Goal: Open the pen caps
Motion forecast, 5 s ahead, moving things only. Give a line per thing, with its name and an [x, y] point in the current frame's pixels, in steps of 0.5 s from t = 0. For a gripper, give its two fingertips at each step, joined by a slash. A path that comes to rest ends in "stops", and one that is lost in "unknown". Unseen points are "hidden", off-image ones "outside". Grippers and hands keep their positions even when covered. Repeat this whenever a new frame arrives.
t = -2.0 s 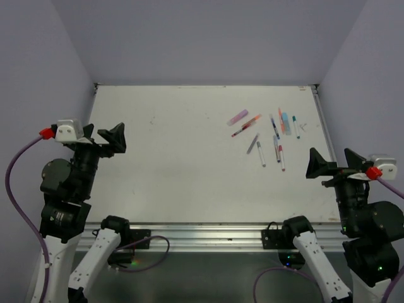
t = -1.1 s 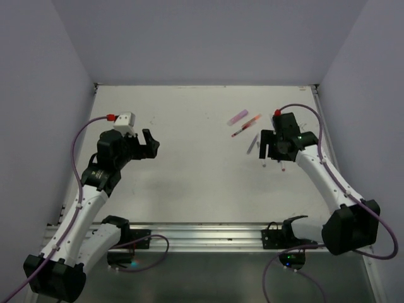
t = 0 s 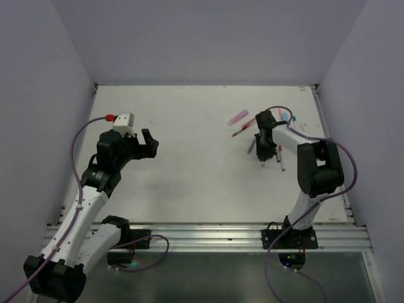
white marker with grey end: [261, 155] [261, 152] [222, 145] [213, 149] [210, 150] [208, 150] [206, 148] [205, 146] [208, 158] [212, 175] [187, 160]
robot's left gripper: [136, 142]/[157, 142] [147, 143]/[166, 142] [191, 138]/[207, 136] [201, 133]/[213, 132] [209, 135]/[211, 135] [206, 136]/[208, 135] [206, 133]/[208, 133] [202, 127]/[204, 127] [201, 120]/[203, 119] [151, 55]/[153, 53] [150, 108]/[152, 108]
robot's right gripper: [262, 160]/[264, 160] [261, 157]/[263, 157] [224, 151]/[225, 151] [213, 157]/[215, 156] [211, 157]/[213, 156] [205, 161]/[214, 155] [205, 158]/[207, 156] [203, 155]/[204, 153] [204, 151]/[205, 149] [215, 183]/[217, 182] [187, 167]/[188, 166]

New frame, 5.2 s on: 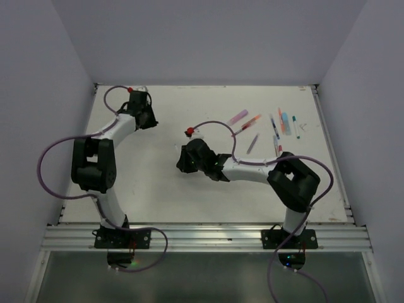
white marker with grey end: [179, 155] hidden hidden [150, 161] [137, 163] stops
purple pen: [252, 144] [252, 144] [252, 144] [252, 144] [252, 144] hidden hidden [252, 144] [253, 143] hidden [198, 150]
translucent lilac pen cap: [257, 136] [257, 136] [257, 136] [257, 136] [257, 136] hidden hidden hidden hidden hidden [194, 139]
robot's left gripper: [154, 124]/[155, 124] [153, 133]/[157, 132] [149, 137]/[160, 134] [149, 138]/[160, 135] [127, 146]/[144, 137] [126, 167]/[143, 158] [129, 165]/[146, 156] [119, 139]/[138, 131] [120, 142]/[139, 135] [130, 142]/[148, 136] [166, 123]/[181, 120]
robot's right gripper: [178, 165]/[180, 164] [169, 162]/[171, 162] [165, 162]/[168, 162] [164, 162]/[171, 162] [177, 164]/[190, 161] [194, 166]/[208, 162] [234, 148]/[249, 150] [251, 144]/[265, 148] [248, 147]/[256, 149] [254, 152]/[254, 152] [210, 153]/[210, 153]

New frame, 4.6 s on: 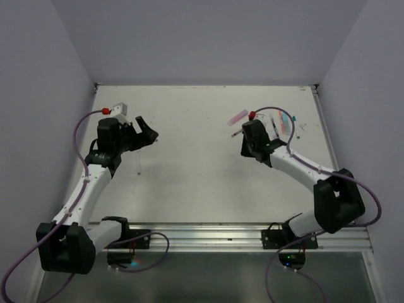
purple pen: hidden [198, 150] [195, 150] [196, 149] [195, 149] [195, 148] [195, 148] [193, 147] [192, 143] [193, 158] [194, 174]
robot's left gripper: [140, 139]/[157, 134] [177, 120]/[192, 118] [189, 128]/[201, 125] [192, 130]/[201, 127] [194, 130]/[199, 129] [194, 130]/[196, 130] [195, 131]/[197, 131] [192, 128]/[194, 128] [190, 122]/[192, 121] [190, 117]/[192, 117] [159, 48]/[161, 47]
robot's right gripper: [245, 150]/[245, 150] [201, 158]/[201, 158] [198, 159]/[198, 158] [198, 155]/[198, 155] [196, 155]/[197, 155] [195, 155]/[197, 154] [190, 155]/[193, 154] [190, 153]/[191, 153] [187, 150]/[189, 149] [188, 146]/[189, 146] [196, 193]/[197, 192]

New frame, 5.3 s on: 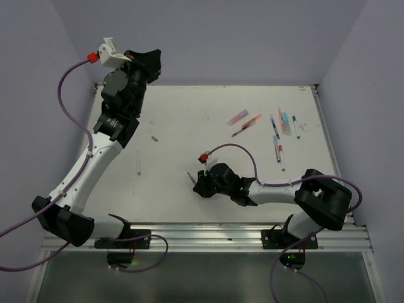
purple pen: [194, 182] [185, 174] [176, 165] [171, 165] [171, 166] [153, 173] [143, 175] stops
translucent lilac pen cap: hidden hidden hidden hidden [159, 158] hidden [142, 155] stops
red pen: [242, 129] [242, 129] [242, 129] [242, 129] [242, 129] [242, 129] [242, 129] hidden [242, 129] [248, 135] [252, 146]
orange highlighter: [252, 121] [252, 121] [252, 121] [252, 121] [252, 121] [252, 121] [252, 121] hidden hidden hidden [245, 116]
robot's left gripper: [156, 51]/[158, 50] [159, 121]/[161, 120] [159, 143]/[161, 143] [157, 152]/[161, 151] [153, 154]/[163, 151] [145, 135]/[165, 128] [134, 145]/[155, 139] [128, 141]/[151, 136] [127, 141]/[150, 137] [128, 140]/[151, 137] [141, 138]/[162, 137]
robot's right gripper: [194, 188]/[195, 187] [183, 170]/[185, 170] [176, 171]/[177, 170] [171, 170]/[173, 170] [170, 170]/[173, 170] [168, 170]/[173, 169] [195, 156]/[204, 156] [239, 133]/[251, 136] [234, 129]/[245, 132] [244, 133]/[246, 134] [255, 149]/[256, 149]

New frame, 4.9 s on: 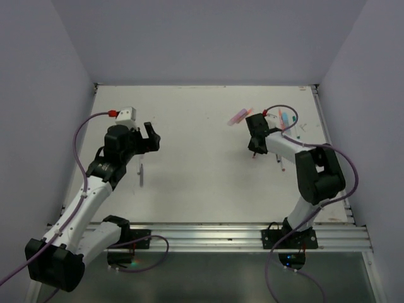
red pen: [258, 146] [220, 147] [198, 156] [200, 155] [200, 154] [200, 154] [202, 154] [202, 152] [203, 156] [204, 163] [198, 158]
translucent pinkish pen cap: hidden [216, 134] [190, 144] [193, 143] [194, 142] hidden hidden hidden hidden hidden hidden
robot's left gripper: [138, 139]/[159, 137] [169, 132]/[185, 129] [185, 132]/[197, 128] [189, 134]/[198, 130] [194, 137]/[200, 135] [197, 136]/[198, 136] [202, 136]/[203, 136] [203, 134]/[204, 134] [201, 127]/[202, 127] [184, 75]/[186, 75] [168, 128]/[169, 128]
robot's right gripper: [256, 149]/[257, 149] [216, 155]/[217, 154] [201, 162]/[202, 162] [203, 159]/[204, 159] [201, 158]/[202, 157] [199, 158]/[202, 157] [200, 160]/[206, 156] [199, 159]/[200, 159] [197, 155]/[198, 155] [204, 174]/[205, 173] [196, 164]/[197, 164]

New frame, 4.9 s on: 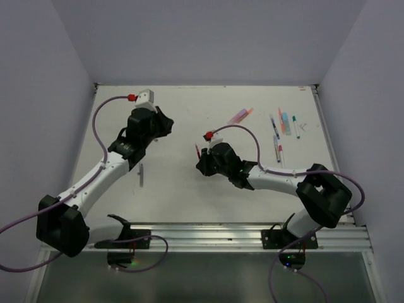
red pen: [200, 157] [183, 160] [176, 159] [170, 160] [165, 164] [162, 165] stops
robot's left gripper: [170, 121]/[172, 121] [158, 146]/[159, 145] [153, 150]/[160, 148] [140, 143]/[160, 138] [121, 135]/[144, 129] [119, 144]/[142, 139] stops
robot's right gripper: [197, 165]/[198, 165] [183, 168]/[184, 168] [175, 168]/[176, 168] [169, 166]/[170, 166] [166, 166]/[171, 166] [175, 161]/[186, 160] [241, 123]/[252, 126] [266, 138]/[276, 142] [270, 145]/[279, 149] [267, 149]/[275, 152] [267, 152]/[274, 154]

